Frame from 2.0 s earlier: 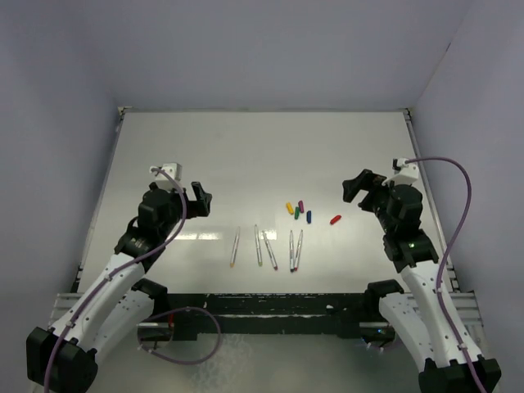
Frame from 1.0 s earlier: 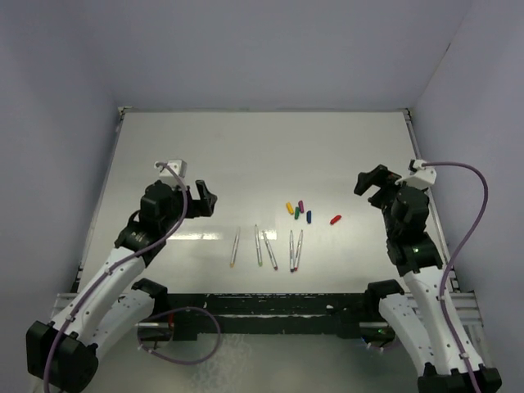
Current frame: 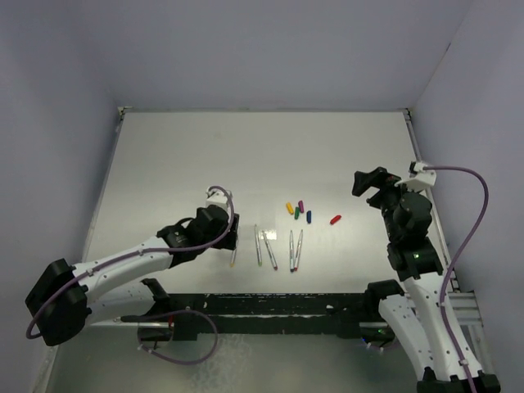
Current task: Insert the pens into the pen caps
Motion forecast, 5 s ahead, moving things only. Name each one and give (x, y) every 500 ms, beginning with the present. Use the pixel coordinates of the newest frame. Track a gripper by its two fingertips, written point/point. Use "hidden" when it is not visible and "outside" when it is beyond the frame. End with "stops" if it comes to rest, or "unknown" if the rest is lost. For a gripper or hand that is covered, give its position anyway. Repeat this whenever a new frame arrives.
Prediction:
robot's left gripper: (216, 232)/(237, 236) (228, 242)/(234, 243) (229, 243)/(237, 245) (229, 245)/(240, 248) (227, 248)/(236, 250) (232, 245)/(234, 245) (233, 247)/(240, 248) (234, 251)/(241, 252) (237, 254)/(239, 255) (238, 253)/(238, 253) (232, 255)/(232, 255)
robot's right gripper: (358, 172)/(385, 181) (357, 173)/(384, 182) (357, 175)/(384, 184) (356, 176)/(383, 185) (356, 176)/(382, 185) (355, 177)/(381, 186) (352, 180)/(378, 189) (352, 180)/(379, 188) (355, 179)/(382, 188) (344, 184)/(371, 190) (317, 191)/(343, 192)

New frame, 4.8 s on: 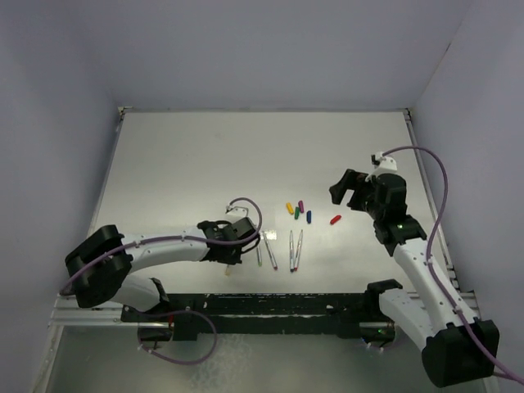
white pen with yellow end: (232, 255) (231, 245) (235, 244) (240, 244) (242, 244) (243, 244) (242, 244) (244, 240) (257, 227) (275, 207) (280, 204)
yellow pen cap: (289, 208) (289, 208) (289, 208) (289, 208) hidden hidden hidden hidden hidden (287, 170) (292, 169)
robot's left gripper: (232, 258)/(232, 258) (232, 247)/(232, 247) (234, 249)/(234, 249) (240, 247)/(240, 247) (243, 247)/(243, 247) (243, 247)/(244, 248) (243, 247)/(243, 247) (241, 247)/(241, 247) (256, 232)/(256, 232) (276, 210)/(276, 210) (280, 208)/(280, 208)
robot's right gripper: (331, 188)/(356, 191) (299, 191)/(326, 187) (287, 199)/(303, 194) (282, 200)/(293, 196) (284, 204)/(292, 201) (285, 206)/(292, 203) (285, 207)/(289, 206) (286, 207)/(287, 206) (280, 167)/(281, 167) (288, 167)/(288, 167) (294, 166)/(294, 166)

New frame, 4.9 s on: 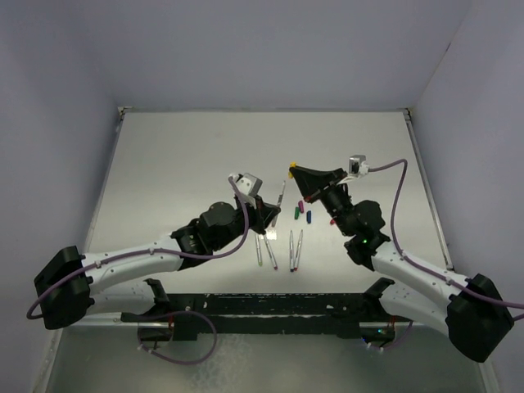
white pen with yellow end: (279, 204) (282, 205) (282, 203) (282, 203) (282, 202) (281, 200) (280, 199) (279, 197) (278, 193) (272, 186) (263, 185)
yellow pen cap: (292, 170) (292, 168) (292, 169) (290, 171) (288, 174) (286, 176) (284, 178) (283, 176) (283, 174) (274, 167) (263, 165)
robot's left gripper: (280, 208)/(280, 208) (282, 209)/(282, 209) (282, 208)/(283, 208) (282, 208)/(283, 208) (282, 207)/(282, 208) (283, 204)/(283, 204) (281, 202)/(281, 202) (281, 198)/(281, 199) (279, 193)/(279, 193) (277, 192)/(277, 192) (265, 187)/(265, 187)
robot's right gripper: (293, 166)/(294, 166) (293, 164)/(293, 164) (293, 166)/(293, 166) (290, 168)/(291, 168) (290, 170)/(291, 170) (287, 173)/(288, 173) (283, 177)/(283, 177) (283, 176)/(283, 176) (281, 174)/(281, 174) (277, 174)/(277, 174) (261, 176)/(269, 174)

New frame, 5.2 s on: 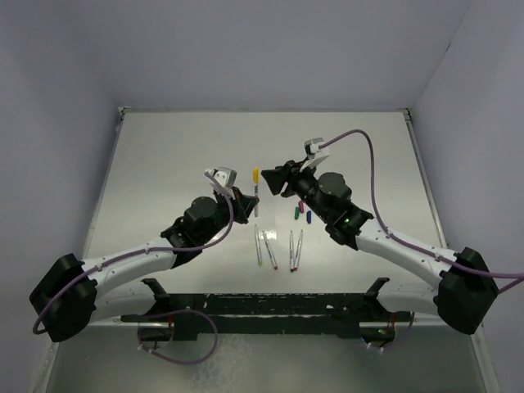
white pen with yellow end: (256, 194) (233, 189) stops
yellow pen cap: (255, 175) (232, 171) hidden hidden hidden hidden (232, 175) stops
white pen with green end: (258, 245) (258, 245) (258, 245) (258, 245) (258, 245) (258, 245) (258, 245) (258, 245) (258, 245) hidden (247, 239)
robot's left gripper: (257, 197)/(258, 197) (235, 190)/(235, 190) (232, 196)/(232, 196) (231, 190)/(232, 190) (230, 190)/(235, 190) (227, 182)/(238, 181) (246, 229)/(257, 232) (254, 250)/(265, 254) (254, 247)/(264, 250) (243, 250)/(252, 253) (240, 243)/(249, 245)
robot's right gripper: (263, 171)/(275, 167) (289, 174)/(316, 171) (306, 185)/(335, 185) (307, 190)/(336, 192) (307, 193)/(335, 195) (308, 199)/(335, 202) (314, 193)/(340, 197) (320, 191)/(342, 195) (320, 191)/(342, 196) stops

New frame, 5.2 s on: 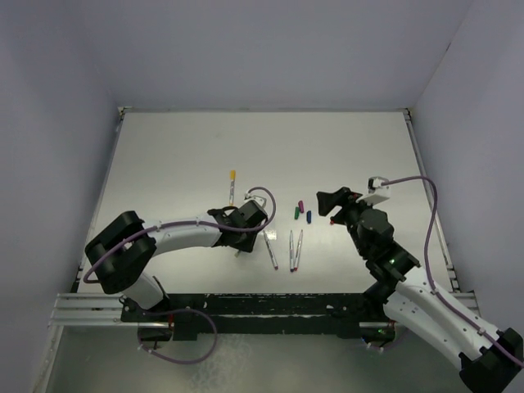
white pen with green end: (247, 239) (247, 239) (246, 239) (247, 239) (247, 235) (246, 227) (248, 229) (249, 231) stops
robot's left gripper: (243, 244)/(251, 247) (241, 244)/(249, 247) (243, 242)/(251, 244) (245, 242)/(247, 242) (246, 242)/(246, 242) (249, 224)/(249, 224) (248, 232)/(248, 232) (251, 236)/(251, 236) stops
robot's right gripper: (319, 192)/(339, 196) (321, 194)/(341, 198) (322, 194)/(341, 198) (323, 194)/(342, 198) (327, 199)/(336, 201) (314, 203)/(319, 204) (298, 207)/(301, 207) (294, 212)/(300, 213) (294, 214)/(300, 214) (293, 210)/(299, 211) (294, 208)/(299, 208)

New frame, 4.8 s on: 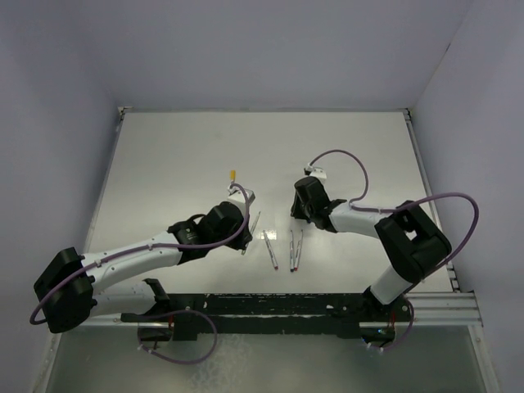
white pen with green end: (251, 233) (251, 233) (251, 232) (251, 231) (251, 231) (255, 228) (275, 218) (293, 209) stops
robot's left gripper: (251, 237)/(251, 237) (251, 237)/(251, 237) (250, 236)/(250, 236) (250, 235)/(250, 235) (250, 235)/(250, 235) (251, 234)/(251, 234) (275, 225)/(275, 225) (293, 213)/(293, 213) stops
robot's right gripper: (293, 208)/(298, 209) (295, 208)/(299, 209) (293, 210)/(298, 210) (294, 210)/(296, 210) (291, 210)/(293, 210) (293, 201)/(295, 201) (302, 181)/(304, 181) (314, 169)/(315, 169) (309, 171)/(311, 170) (308, 170)/(309, 170) (306, 173)/(307, 172)

